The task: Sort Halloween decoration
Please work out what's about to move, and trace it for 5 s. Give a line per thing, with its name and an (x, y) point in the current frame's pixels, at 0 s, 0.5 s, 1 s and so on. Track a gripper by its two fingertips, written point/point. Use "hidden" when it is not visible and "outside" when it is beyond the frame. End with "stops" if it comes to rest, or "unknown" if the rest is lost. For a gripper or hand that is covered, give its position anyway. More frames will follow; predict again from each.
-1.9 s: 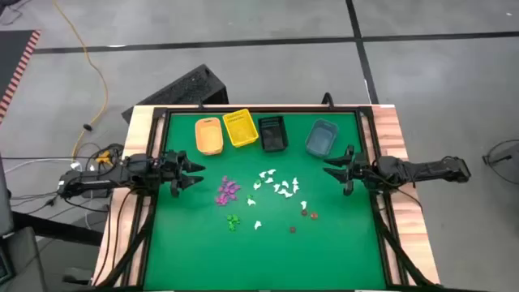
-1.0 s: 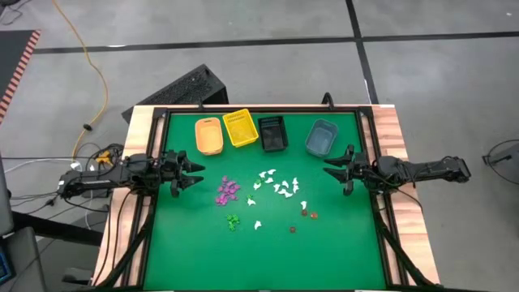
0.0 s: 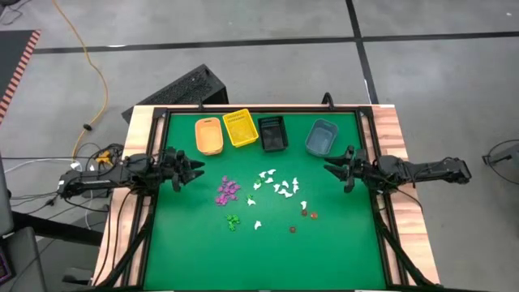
orange-red miniature pumpkin: (314, 216) (314, 216) (314, 216) (314, 216) (314, 216) hidden hidden hidden hidden hidden (252, 152)
robot's left gripper: (205, 165)/(204, 172) (201, 151)/(201, 152) (192, 140)/(187, 141) (197, 138)/(197, 146) (195, 130)/(197, 140) stops
robot's right gripper: (322, 166)/(323, 160) (325, 161)/(323, 158) (339, 143)/(339, 137) (327, 189)/(328, 181) (319, 224)/(321, 215) (312, 222)/(313, 210) (312, 223)/(314, 213) (313, 221)/(313, 216) (310, 211)/(310, 211) (294, 178)/(294, 178) (252, 149)/(252, 148)

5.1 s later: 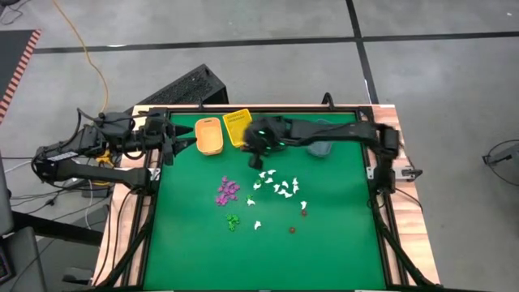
orange-red miniature pumpkin: (242, 148) (212, 141) (213, 142) (214, 147) stops
robot's right gripper: (241, 148)/(241, 148) (214, 142)/(214, 142) (214, 143)/(215, 138) (250, 130)/(250, 122) (313, 150)/(315, 144) (313, 193)/(315, 187) (306, 215)/(308, 208) (303, 220)/(305, 208) (302, 220)/(304, 210) (302, 220)/(303, 212) (303, 218)/(303, 215)

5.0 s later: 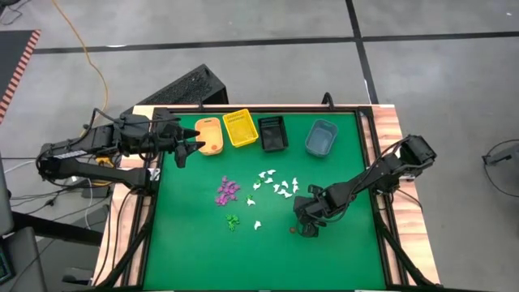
dark red miniature pumpkin: hidden hidden hidden (261, 161) (239, 145) (221, 133) (215, 139) (209, 145) stops
robot's left gripper: (201, 133)/(206, 142) (201, 133)/(206, 142) (195, 131)/(198, 140) (191, 129)/(195, 139) (191, 128)/(195, 137) (191, 126)/(195, 136) (191, 125)/(195, 135) (191, 124)/(195, 134) (191, 124)/(195, 134) (191, 124)/(195, 134) (197, 128)/(201, 137)
robot's right gripper: (303, 218)/(303, 215) (301, 218)/(301, 214) (284, 195)/(285, 191) (259, 155)/(261, 151) (251, 132)/(252, 129) (216, 133)/(217, 129) (212, 143)/(213, 140) (213, 145)/(216, 137) (247, 144)/(248, 134) (302, 173)/(305, 164) (301, 217)/(303, 208)

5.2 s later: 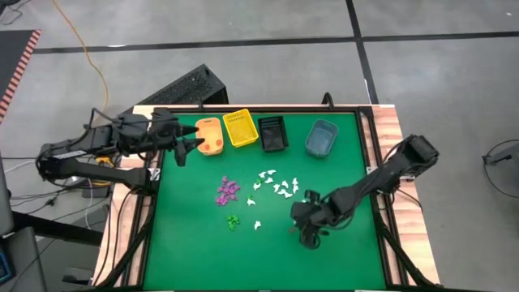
dark red miniature pumpkin: (292, 230) hidden hidden hidden hidden hidden hidden hidden hidden (209, 137) (213, 143)
robot's left gripper: (200, 129)/(205, 139) (201, 131)/(206, 140) (202, 131)/(206, 141) (202, 131)/(206, 141) (202, 131)/(206, 141) (202, 131)/(206, 141) (202, 132)/(206, 142) (193, 127)/(196, 137) (192, 125)/(196, 135) stops
robot's right gripper: (296, 228)/(297, 219) (291, 234)/(291, 224) (292, 235)/(292, 226) (293, 234)/(293, 225) (291, 233)/(291, 224) (292, 232)/(292, 227) (289, 222)/(289, 218) (265, 183)/(265, 180) (229, 139)/(230, 136) (207, 136)/(208, 132) (212, 143)/(215, 133)

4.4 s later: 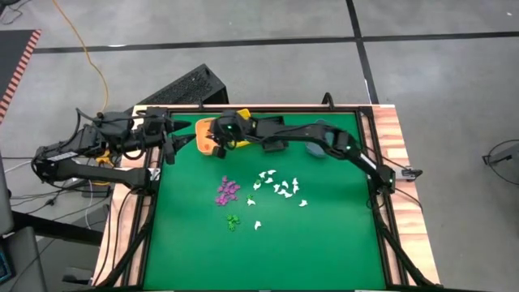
dark red miniature pumpkin: (208, 135) (212, 142) (216, 148) stops
small white ghost: (303, 204) (303, 204) (303, 204) (303, 204) (303, 204) (303, 204) hidden hidden hidden hidden (293, 206)
robot's left gripper: (192, 123)/(196, 134) (191, 122)/(196, 133) (190, 120)/(194, 130) (192, 120)/(196, 130) (203, 126)/(209, 136) (208, 129)/(213, 139) stops
robot's right gripper: (208, 135)/(209, 132) (209, 141)/(211, 133) (260, 123)/(261, 112) (310, 154)/(314, 145) (310, 198)/(312, 189) (305, 211)/(304, 199) (302, 211)/(301, 200) (302, 208)/(302, 202) (302, 205)/(302, 204) (292, 198)/(292, 198) (290, 205)/(291, 201)

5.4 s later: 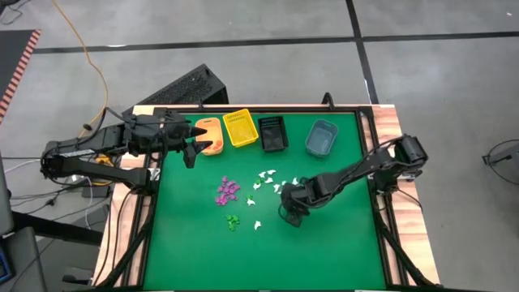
robot's left gripper: (208, 131)/(213, 141) (207, 129)/(212, 139) (207, 130)/(212, 139) (207, 130)/(212, 140) (206, 128)/(212, 139) (206, 127)/(212, 138) (196, 119)/(202, 129) (201, 112)/(207, 123) (214, 114)/(220, 124) stops
robot's right gripper: (288, 212)/(292, 202) (288, 208)/(293, 199) (290, 211)/(294, 206) (291, 210)/(291, 209) (286, 195)/(287, 194) (268, 162)/(268, 162) (262, 164)/(262, 163) (303, 172)/(304, 171) (294, 176)/(300, 172) (288, 180)/(297, 176) (293, 181)/(296, 180)

